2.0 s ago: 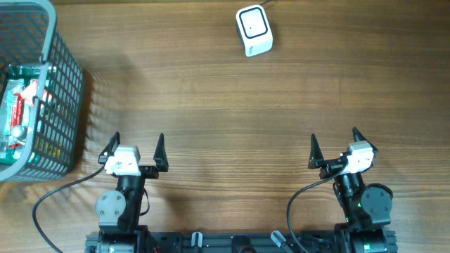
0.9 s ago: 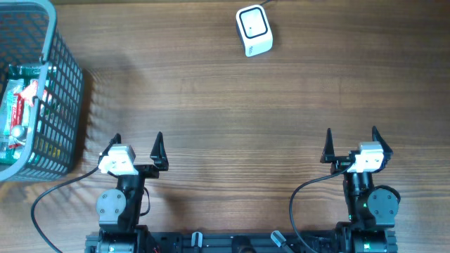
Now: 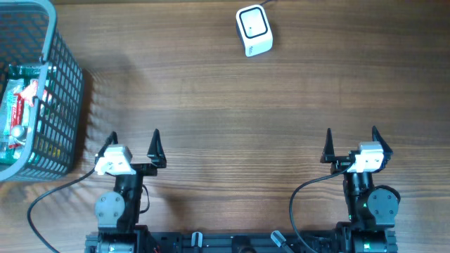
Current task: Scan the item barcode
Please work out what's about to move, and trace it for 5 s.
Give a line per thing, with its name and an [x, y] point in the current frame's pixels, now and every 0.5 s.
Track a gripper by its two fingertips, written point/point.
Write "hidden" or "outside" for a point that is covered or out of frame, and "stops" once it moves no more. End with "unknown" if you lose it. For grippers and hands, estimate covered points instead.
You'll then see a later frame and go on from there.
small yellow bottle with silver cap: [30, 138] hidden hidden [30, 138] [28, 137] [22, 130] [16, 123] [40, 116] [110, 109] [178, 104] [235, 107]
robot's left gripper: [118, 131]/[154, 130] [72, 105]/[120, 93] outside/[7, 69] outside/[15, 108] [17, 146]/[33, 121] [26, 137]/[32, 127] outside outside outside/[10, 26] [178, 78]/[189, 75] [234, 82]/[245, 80]

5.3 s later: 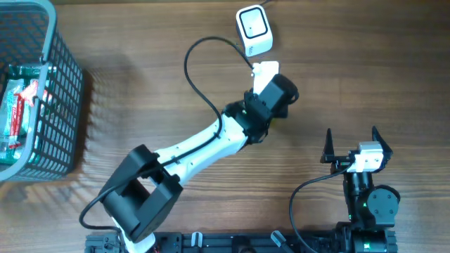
small pink pack: [33, 93] [33, 93] [33, 93] [33, 93] hidden hidden hidden hidden [187, 82] hidden hidden
round green and white container: hidden hidden hidden hidden hidden hidden hidden hidden [199, 99] [226, 108] [227, 113]
robot's left gripper: [269, 90]/[281, 90] [259, 84]/[295, 92] [87, 20]/[133, 2] outside/[11, 42] [25, 112]/[48, 83] [48, 116]/[60, 102] outside [63, 77]/[82, 64] [185, 99]/[203, 95] [220, 104]/[238, 102] [215, 116]/[245, 115]

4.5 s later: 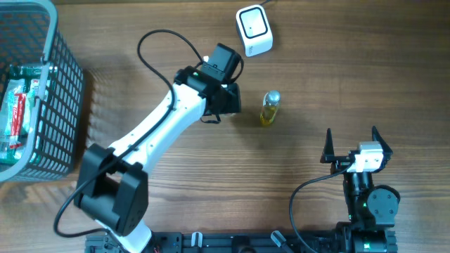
large green 3M package: [21, 115] [21, 115] [21, 115] [21, 115] [21, 115] [21, 115] [21, 114] [22, 113] [22, 112] [62, 100] [111, 85]
light teal packet: [10, 105] [10, 105] [10, 105] [10, 105] [10, 105] [10, 105] [11, 104] [15, 102] [19, 99] [56, 86] [102, 70]
red stick sachet: [16, 120] [16, 120] [16, 120] [16, 120] [16, 120] [16, 120] [16, 120] [17, 121] [17, 122] [56, 117] [106, 110]
robot's left gripper: [220, 104]/[238, 102] [215, 116]/[245, 115] [193, 75]/[227, 69] outside/[18, 13] outside outside/[1, 93] [7, 116]/[42, 114] [21, 116]/[41, 116] [27, 111]/[29, 111] outside [71, 32]/[73, 32]

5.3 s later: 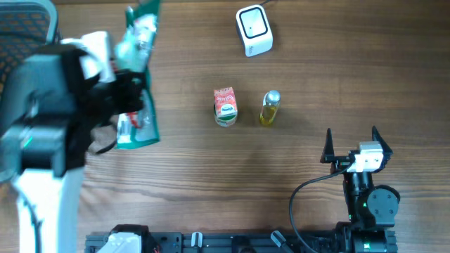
large green 3M package: [137, 77] [166, 109] [172, 119] stops
light teal packet: [126, 62] hidden hidden hidden hidden [157, 125] stops
red stick sachet: [132, 107] [169, 124] [180, 134] [181, 141] stops
robot's left gripper: [141, 76]/[143, 76] [177, 108]/[179, 107] [163, 123]/[195, 122] [157, 115]/[191, 114] [99, 102]/[131, 86] [82, 110]/[112, 91] stops
robot's right gripper: [329, 130]/[371, 128] [329, 130]/[371, 128] [329, 130]/[371, 128] [329, 130]/[371, 128] [329, 130]/[371, 128] [329, 130]/[371, 128] [329, 130]/[371, 128] [329, 130]/[371, 128] [329, 130]/[371, 128] [330, 130]/[369, 130] [337, 92]/[377, 96]

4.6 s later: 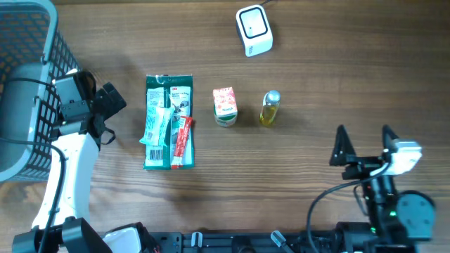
small yellow bottle with silver cap: [270, 108] [270, 108] [270, 108] [270, 108] [270, 109] [269, 111] [269, 113] [268, 116] stops
robot's right gripper: [341, 126]/[383, 126] [326, 89]/[359, 95] [278, 105]/[315, 109] [255, 102]/[291, 104] [263, 105]/[281, 106] [264, 109]/[280, 107] [258, 109]/[286, 109] [263, 114]/[275, 113] [250, 119]/[283, 111] [242, 91]/[277, 86] [213, 91]/[234, 85]

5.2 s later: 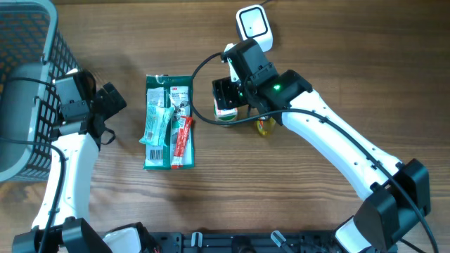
small yellow bottle with silver cap: [266, 118] [270, 117] [276, 115] [291, 109] [303, 105] stops
robot's right gripper: [216, 93]/[241, 86] [254, 113]/[286, 110] [274, 111]/[290, 110] [305, 96]/[321, 98] [289, 93]/[323, 96] [269, 62]/[295, 63] [189, 104]/[208, 98] [201, 103]/[217, 99] [208, 102]/[221, 98] [215, 107]/[223, 104] [219, 99]/[220, 99]

